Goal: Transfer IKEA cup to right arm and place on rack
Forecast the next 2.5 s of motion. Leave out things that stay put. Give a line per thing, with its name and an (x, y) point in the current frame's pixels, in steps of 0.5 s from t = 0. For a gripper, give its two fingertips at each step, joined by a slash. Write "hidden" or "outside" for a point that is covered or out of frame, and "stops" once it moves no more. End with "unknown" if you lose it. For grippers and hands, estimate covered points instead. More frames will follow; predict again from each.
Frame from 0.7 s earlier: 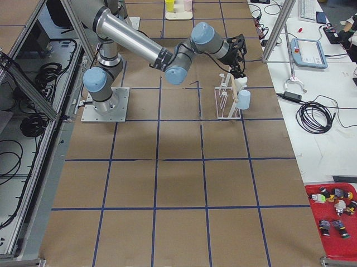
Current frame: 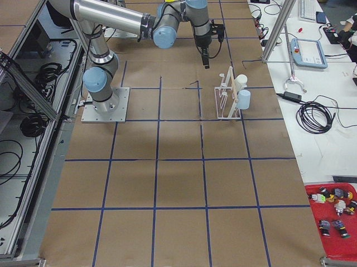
robot's right gripper: (208, 56)/(208, 68) (197, 45)/(197, 57) (192, 39)/(192, 50) stops

